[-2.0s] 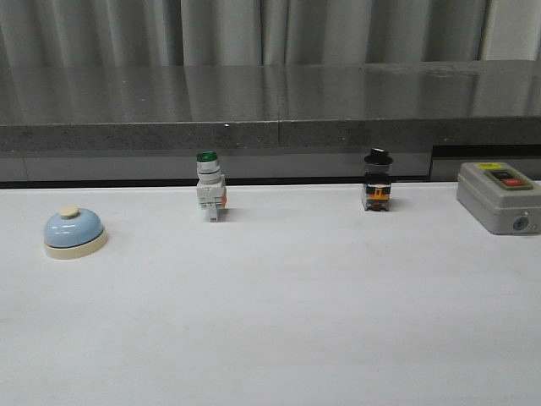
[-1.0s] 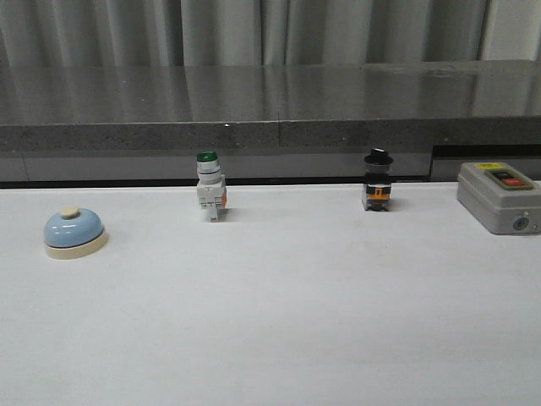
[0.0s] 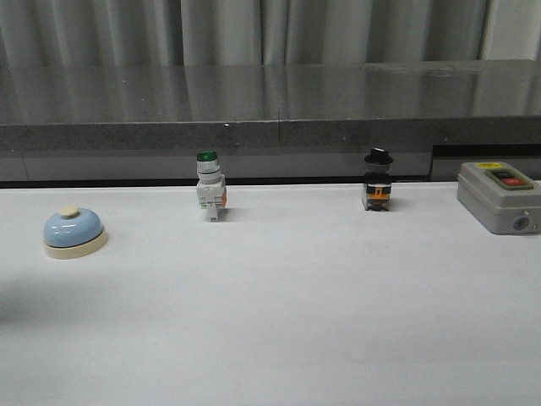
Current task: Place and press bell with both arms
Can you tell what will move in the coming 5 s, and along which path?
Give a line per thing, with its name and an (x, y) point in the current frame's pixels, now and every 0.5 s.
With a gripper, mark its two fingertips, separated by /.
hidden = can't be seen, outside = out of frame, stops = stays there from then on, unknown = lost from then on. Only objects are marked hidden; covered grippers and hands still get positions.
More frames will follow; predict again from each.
blue bell with cream base: (75, 233) (75, 233) (75, 233) (75, 233) (75, 233) (96, 165) (198, 148) (266, 164) (281, 229) (287, 257) (287, 258)
robot's left gripper: outside (14, 187)/(77, 184) (53, 226)/(102, 225) (53, 239)/(102, 240) (55, 239)/(94, 240) (79, 171)/(116, 171) (179, 111)/(217, 112) (258, 172)/(298, 180) (265, 251)/(304, 264) (266, 254)/(317, 268) (270, 199)/(296, 205)

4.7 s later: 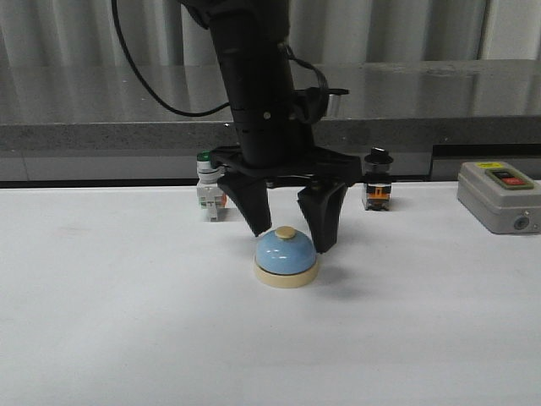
robot's left gripper: (271, 240)/(322, 253) (275, 155)/(278, 156) (180, 60)/(180, 60) outside outside outside outside stops

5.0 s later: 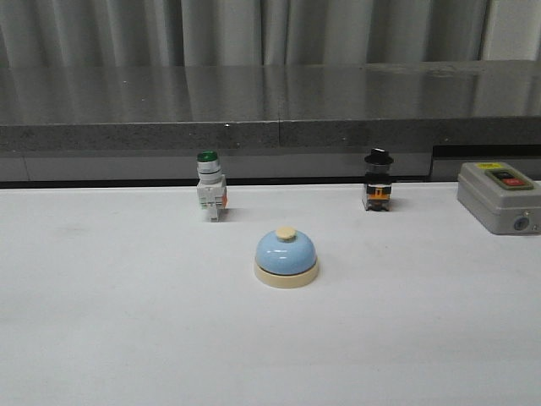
robot's right gripper: outside outside outside outside outside (517, 78)/(517, 78) (367, 107)/(367, 107) (316, 153)/(316, 153) (314, 197)/(314, 197) (334, 143)/(334, 143) (459, 109)/(459, 109)

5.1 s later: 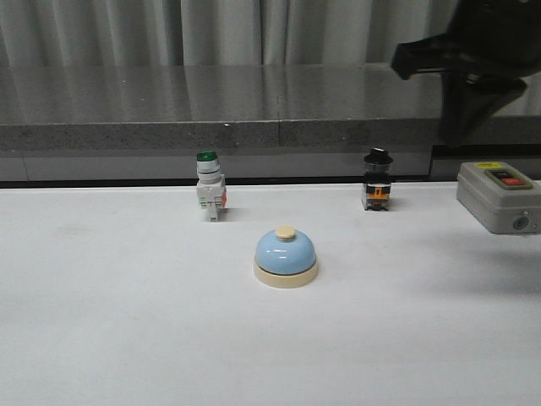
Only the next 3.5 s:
robot's right gripper: (493, 111)/(493, 111) outside outside outside stops

